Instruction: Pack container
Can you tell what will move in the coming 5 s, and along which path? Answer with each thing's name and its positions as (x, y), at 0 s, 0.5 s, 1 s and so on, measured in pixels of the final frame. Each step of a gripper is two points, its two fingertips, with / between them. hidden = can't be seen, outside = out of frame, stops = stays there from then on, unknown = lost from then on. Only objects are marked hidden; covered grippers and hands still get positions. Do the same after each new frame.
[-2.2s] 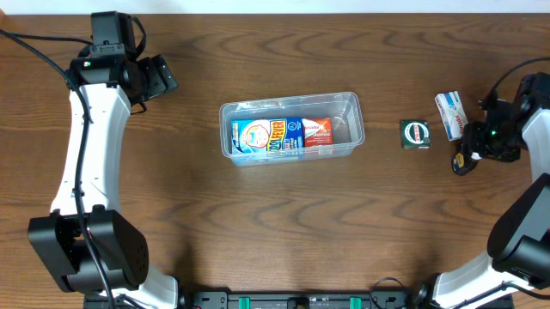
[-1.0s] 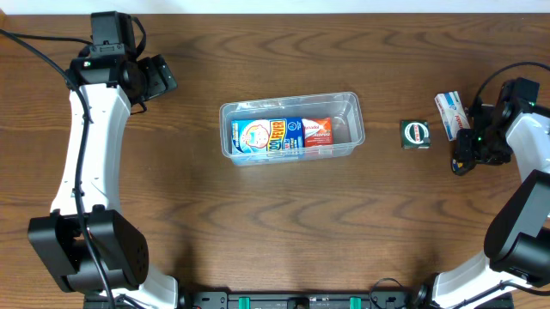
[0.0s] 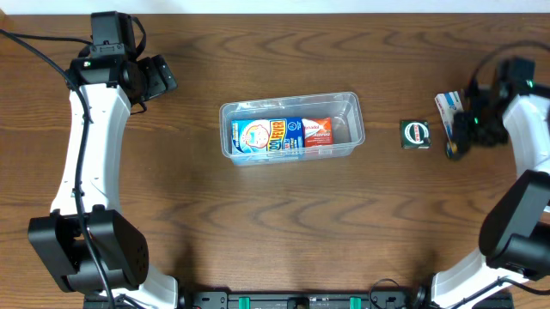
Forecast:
small dark bottle with white cap: (460, 146) hidden hidden (339, 105) (342, 114) (343, 124) stops
robot's right gripper: (454, 136)/(466, 137) (376, 54)/(389, 53) (325, 69)/(338, 67) (329, 93)/(341, 91) (339, 100)/(351, 99) (338, 117)/(349, 116) (332, 121)/(352, 119) (326, 112)/(352, 109) (346, 64)/(378, 62) (442, 82)/(485, 88) (440, 117)/(478, 119)

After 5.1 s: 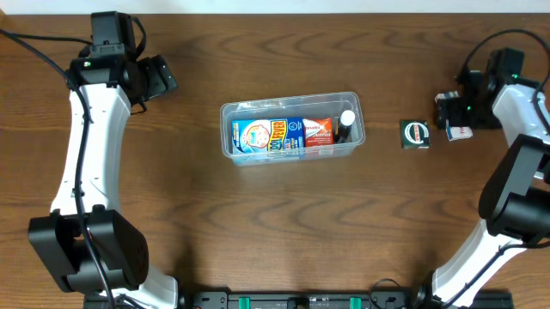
white Panadol box: (454, 116) (454, 116) (454, 116) (454, 116) (454, 116) (454, 116) (452, 117) hidden hidden (270, 105) (262, 119)
robot's right gripper: (436, 121)/(474, 120) (439, 120)/(471, 115) (440, 119)/(468, 116) (441, 120)/(467, 117) (442, 120)/(466, 117) (441, 120)/(467, 117) (447, 119)/(461, 118) (434, 80)/(451, 75) (313, 64)/(324, 48) (278, 112)/(280, 95) (273, 126)/(275, 110)

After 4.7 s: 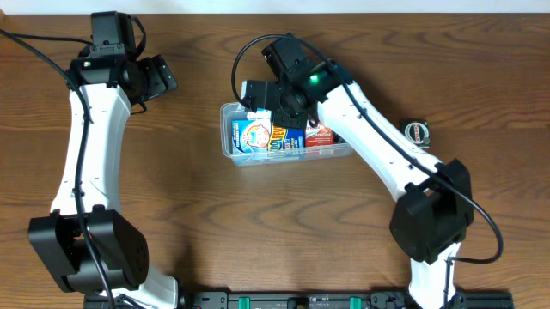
white Panadol box: (270, 110) (257, 124) (257, 121) stops
small dark green box with round logo: (415, 134) (415, 134) (415, 134) hidden (415, 134) (415, 134) (415, 134) (415, 134) (415, 134) (416, 135) (412, 117)
robot's right gripper: (278, 118)/(280, 102) (268, 130)/(269, 114) (259, 134)/(261, 104) (257, 124)/(266, 90) (389, 84)/(431, 65) (414, 111)/(455, 111) (400, 121)/(438, 121) (394, 127)/(430, 127) (399, 130)/(430, 132) (404, 130)/(426, 132) (398, 110)/(422, 110)

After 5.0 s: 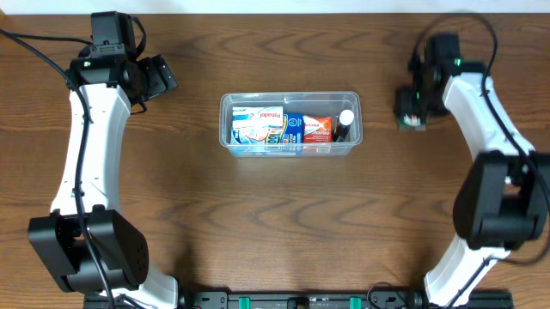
small dark green box with round logo: (412, 117) hidden hidden (296, 112) (296, 113) (295, 114) (293, 118) (287, 127) (275, 136) (269, 134) (269, 134)
robot's right gripper: (398, 110)/(422, 110) (319, 66)/(344, 51) (280, 94)/(304, 83) (281, 104)/(306, 99) (284, 110)/(308, 106) (281, 107)/(306, 104) (279, 130)/(293, 111) (274, 140)/(278, 117) (259, 148)/(261, 125) (252, 145)/(254, 121) (253, 146)/(254, 121)

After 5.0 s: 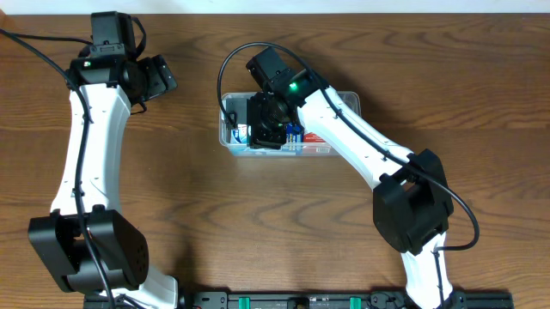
robot's right gripper: (253, 146)/(254, 121) (256, 146)/(256, 122) (255, 142)/(255, 118) (254, 134)/(255, 110) (252, 133)/(253, 110) (264, 118)/(267, 95) (259, 134)/(262, 112) (257, 143)/(259, 117) (257, 142)/(260, 118) (255, 126)/(256, 123) (253, 120)/(253, 120)

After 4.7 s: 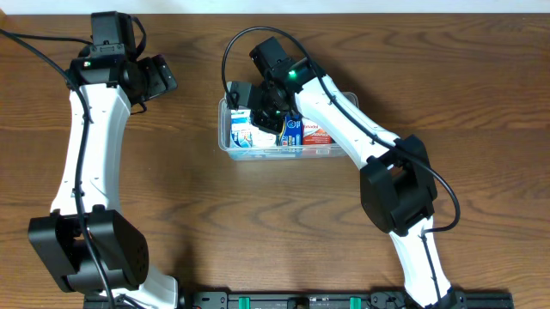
small dark green box with round logo: (278, 130) (278, 131) (278, 131) (278, 132) (278, 133) (278, 133) (278, 134) (280, 134) (286, 135) (293, 135) (296, 136)
robot's right gripper: (254, 122)/(254, 122) (249, 120)/(249, 120) (239, 126)/(239, 126) (239, 130)/(239, 130) (240, 136)/(240, 136) (241, 137)/(241, 137) (247, 135)/(247, 135) (256, 138)/(256, 138) (264, 139)/(264, 139) (275, 137)/(275, 137) (273, 138)/(275, 130)

